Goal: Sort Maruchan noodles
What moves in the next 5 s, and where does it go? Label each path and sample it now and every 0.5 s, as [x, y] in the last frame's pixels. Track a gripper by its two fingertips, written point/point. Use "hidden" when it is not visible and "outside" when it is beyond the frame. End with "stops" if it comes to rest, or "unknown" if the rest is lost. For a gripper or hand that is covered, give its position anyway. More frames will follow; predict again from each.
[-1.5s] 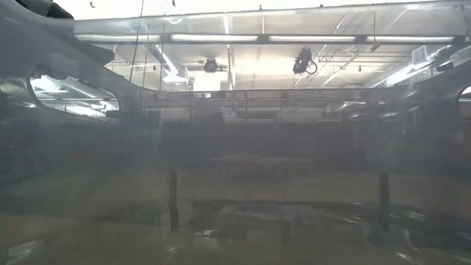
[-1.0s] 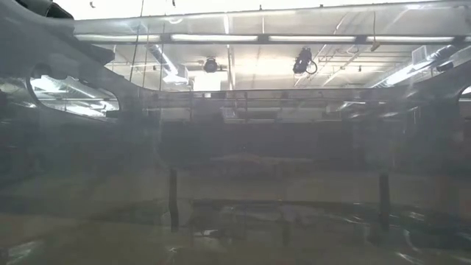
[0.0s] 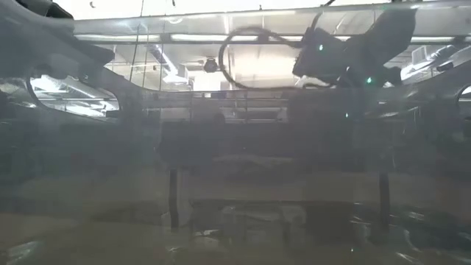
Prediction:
orange noodle packet: [261, 166] [271, 154] [281, 141] [313, 94] [352, 33] hidden hidden hidden hidden hidden hidden
right gripper: [305, 173]/[342, 173] [305, 153]/[333, 155] [304, 133]/[324, 136] [325, 73]/[341, 75] [357, 0]/[375, 0] outside outside outside outside outside outside

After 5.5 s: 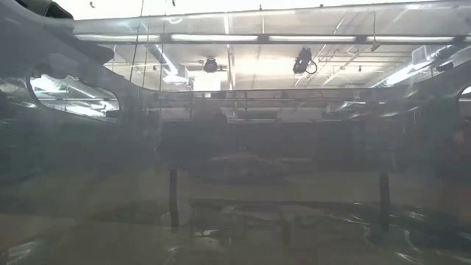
left gripper: [114, 54]/[99, 79] [114, 54]/[99, 79] [114, 54]/[99, 79] [114, 54]/[99, 79] [114, 54]/[99, 79] [114, 54]/[99, 79] [114, 54]/[99, 79] [114, 54]/[99, 79] [114, 54]/[99, 79] [115, 49]/[99, 76] [116, 40]/[99, 70]
right gripper: outside outside outside outside outside outside outside outside [401, 18]/[423, 55] [381, 32]/[402, 62] [348, 56]/[366, 73]

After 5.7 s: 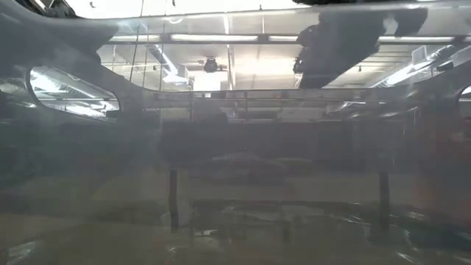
black Maruchan fire noodle packet: [247, 168] [247, 168] [247, 168] [247, 168] [247, 168] [247, 168] [249, 168] [258, 168] stops
left gripper: [118, 28]/[99, 63] [170, 45]/[136, 70] [217, 68]/[172, 84] [243, 113]/[204, 121] [269, 158]/[235, 158] [268, 168]/[238, 168] [268, 144]/[233, 143] [282, 81]/[228, 74] [293, 124]/[248, 116] [292, 171]/[255, 167] [280, 177]/[261, 177]
right gripper: [302, 88]/[316, 88] [327, 69]/[339, 67] [351, 52]/[360, 49] [365, 44]/[373, 41] [379, 35]/[387, 34] [379, 44]/[391, 45] [386, 50]/[396, 53] [386, 50]/[396, 53] [389, 52]/[398, 55] stops

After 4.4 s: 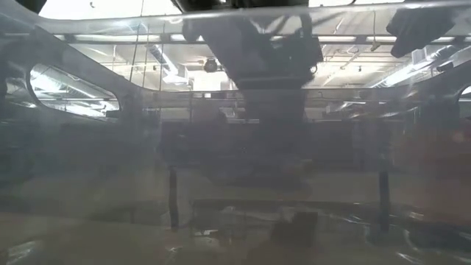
black Maruchan fire noodle packet: [258, 168] [258, 168] [251, 150] [262, 79] [294, 14] [338, 35] [396, 52] [420, 40] [422, 59] [414, 86] [408, 101]
left gripper: [294, 169]/[254, 166] [282, 175]/[260, 175] [271, 150]/[255, 150] [276, 52]/[260, 52] outside [319, 0]/[243, 16] [331, 0]/[261, 18] outside [313, 1]/[261, 46] [303, 11]/[251, 54] [297, 27]/[246, 68]
right gripper: [391, 53]/[400, 57] [391, 53]/[400, 57] [395, 52]/[404, 56] [397, 52]/[405, 56] [427, 39]/[435, 41] [449, 26]/[458, 29] outside outside [401, 7]/[445, 11] [383, 23]/[443, 24] [376, 38]/[444, 35]

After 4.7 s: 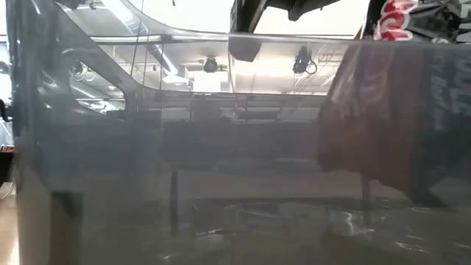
black Maruchan fire noodle packet: [408, 99] [408, 102] [412, 109] stops
black Maruchan fire noodle packet: hidden hidden hidden hidden hidden hidden [309, 151] [292, 114] [280, 89] [270, 72] [245, 32]
left gripper: [296, 18]/[244, 59] [298, 33]/[247, 74] [288, 16]/[241, 48] outside outside outside [196, 85]/[158, 63] [253, 70]/[232, 66] [269, 63]/[255, 67] [258, 60]/[244, 67] [234, 34]/[217, 40]
right gripper: [372, 33]/[442, 33] [379, 40]/[445, 37] [369, 2]/[415, 7] [343, 61]/[381, 70] [321, 133]/[347, 137] [310, 137]/[332, 140] [298, 140]/[316, 144] [302, 98]/[322, 101] [302, 68]/[322, 71] [299, 46]/[319, 49] outside

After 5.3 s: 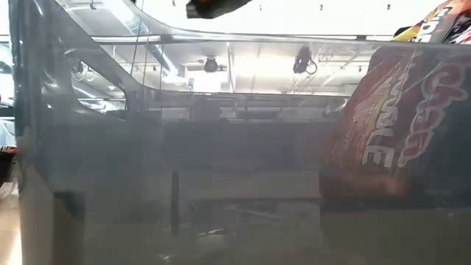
translucent gray plastic bin: [265, 150] [265, 150] [266, 150] [272, 157] [276, 158] [280, 158] [276, 156] stops
black Maruchan fire noodle packet: [224, 0] [272, 18] [300, 43] [288, 38] [241, 77] [199, 95] [206, 105] [195, 110] [169, 116] stops
left gripper: [213, 9]/[195, 15] [235, 33]/[191, 48] [254, 48]/[208, 76] [258, 48]/[208, 74] [255, 75]/[203, 80] [242, 87]/[185, 84] [245, 82]/[177, 79] [236, 61]/[163, 56] [210, 48]/[147, 33] outside outside

